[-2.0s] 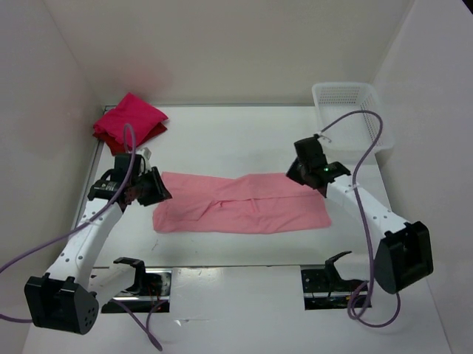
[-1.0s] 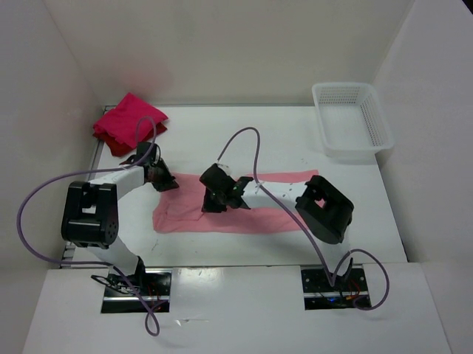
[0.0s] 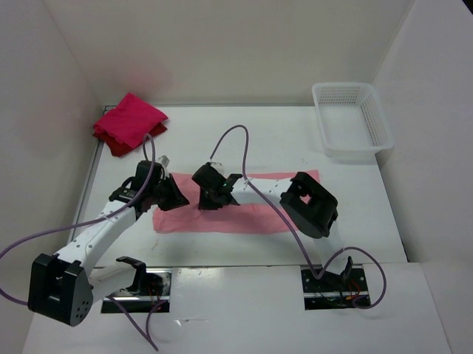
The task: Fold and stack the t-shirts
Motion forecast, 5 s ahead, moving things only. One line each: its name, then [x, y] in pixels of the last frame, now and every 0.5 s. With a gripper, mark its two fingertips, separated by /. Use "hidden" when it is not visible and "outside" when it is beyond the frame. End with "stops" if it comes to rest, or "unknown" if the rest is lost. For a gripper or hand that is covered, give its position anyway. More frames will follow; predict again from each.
robot's left gripper: [188, 202]/[188, 202] [188, 208]/[194, 206] [188, 206]/[197, 203] [191, 192]/[198, 189] [198, 198]/[205, 197] [198, 200]/[198, 200] [196, 187]/[196, 187] [194, 188]/[195, 188] [186, 185]/[193, 184] [170, 199]/[174, 196] [173, 200]/[177, 196]
robot's right gripper: [201, 207]/[203, 207] [200, 192]/[200, 192] [200, 191]/[203, 192] [213, 201]/[213, 201] [218, 196]/[219, 196] [218, 197]/[219, 197] [203, 198]/[206, 198] [197, 194]/[202, 195] stops

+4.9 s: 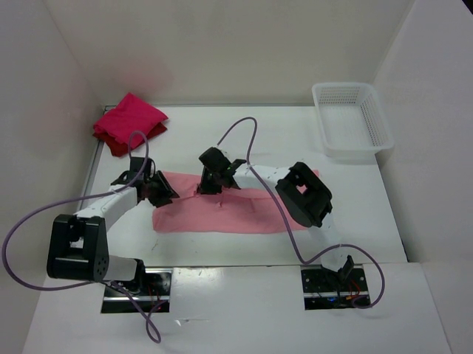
robot's left gripper: [172, 200]/[178, 196] [176, 191]/[176, 191] [176, 189]/[176, 189] [177, 189]/[177, 189] [177, 189]/[177, 189] [177, 189]/[177, 189] [177, 189]/[177, 189] [177, 188]/[177, 188] [172, 193]/[172, 193] [172, 203]/[172, 203] [165, 206]/[171, 203]
robot's right gripper: [199, 191]/[201, 192] [203, 194]/[205, 194] [197, 190]/[201, 191] [196, 194]/[200, 195] [197, 194]/[197, 194] [197, 194]/[198, 194] [196, 194]/[197, 194] [197, 194]/[197, 194] [207, 201]/[207, 201] [211, 216]/[211, 216] [215, 219]/[217, 219]

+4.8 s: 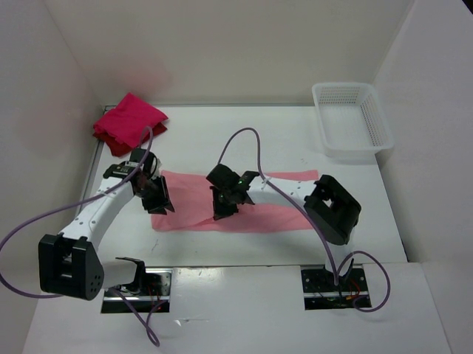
light pink t-shirt: [241, 202] [241, 202] [240, 200] [239, 199] [239, 199] [239, 199] [237, 195] [258, 177] stops
robot's left gripper: [167, 212]/[173, 210] [183, 192]/[185, 191] [181, 200]/[182, 199] [175, 179]/[177, 177] [183, 185]/[183, 185] [193, 191]/[194, 190] [196, 189]/[201, 187] [227, 215]/[236, 210] [263, 239]/[274, 233] [291, 238]/[298, 232] [297, 233]/[297, 233]
robot's right gripper: [215, 218]/[215, 218] [217, 216]/[217, 216] [210, 213]/[210, 213] [198, 191]/[201, 191] [201, 154]/[205, 153] [196, 174]/[202, 173] [198, 172]/[198, 172] [251, 133]/[251, 134] [257, 116]/[263, 122] [276, 132]/[282, 139] [279, 140]/[285, 146]

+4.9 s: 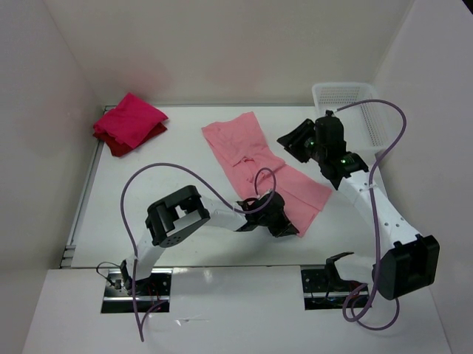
light pink t-shirt: [262, 173] [254, 184] [251, 189] [251, 189] [248, 184] [245, 178] [244, 175] [244, 175] [244, 175] [242, 176] [245, 164]
robot's left gripper: [297, 232]/[297, 232] [240, 249]/[241, 248] [201, 262]/[213, 252] [197, 175]/[207, 167] [210, 151]/[217, 146] [216, 128]/[227, 121] [210, 192]/[212, 191] [200, 237]/[213, 230] [212, 236]/[217, 234] [210, 239]/[210, 239] [211, 199]/[211, 199]
robot's right gripper: [279, 139]/[285, 146] [267, 160]/[274, 165] [273, 198]/[274, 198] [271, 200]/[271, 200] [266, 199]/[269, 201] [263, 200]/[269, 204] [275, 218]/[275, 218] [278, 233]/[283, 237] [276, 234]/[279, 237] [264, 245]/[264, 245] [281, 196]/[281, 196]

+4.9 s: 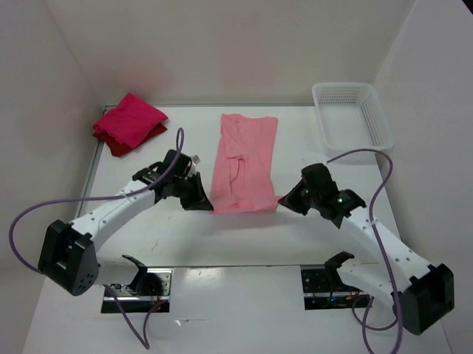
light pink t-shirt: [245, 164] [246, 162] [246, 159] [247, 156] [247, 156] [246, 157] [244, 159] [244, 159] [244, 159] [242, 164] [239, 173]
robot's left gripper: [212, 209]/[212, 209] [216, 170]/[216, 170] [218, 151]/[218, 151] [212, 149]/[216, 147] [227, 186]/[228, 186] [227, 187]/[228, 187] [221, 185]/[224, 183] [209, 200]/[213, 197] [199, 198]/[207, 193] [207, 193]/[213, 189] [209, 192]/[209, 192]
robot's right gripper: [280, 201]/[280, 201] [279, 171]/[279, 171] [276, 155]/[276, 155] [273, 147]/[275, 148] [241, 161]/[241, 161] [238, 150]/[238, 150] [254, 154]/[254, 154] [268, 191]/[268, 191] [270, 188]/[276, 191] [266, 196]/[273, 201] [268, 198]/[268, 198]

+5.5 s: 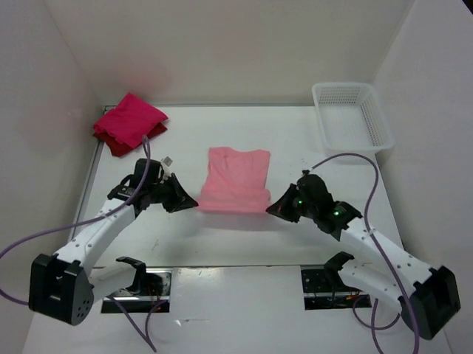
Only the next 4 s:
light pink t-shirt: [236, 181] [239, 181] [242, 171] [243, 170] [230, 153] [206, 127] [178, 108] [135, 119] [135, 119]
robot's left gripper: [197, 204]/[197, 204] [206, 161]/[206, 161] [199, 156]/[203, 153] [193, 177]/[207, 166] [211, 173]/[221, 165] [233, 154]/[233, 154] [157, 97]/[157, 97] [107, 148]/[114, 129] [151, 161]/[165, 145]
robot's right gripper: [268, 210]/[268, 210] [278, 161]/[278, 161] [270, 146]/[271, 146] [273, 144]/[275, 145] [274, 167]/[274, 167] [274, 171]/[279, 174] [273, 174]/[278, 178] [270, 177]/[277, 181] [264, 180]/[281, 189]

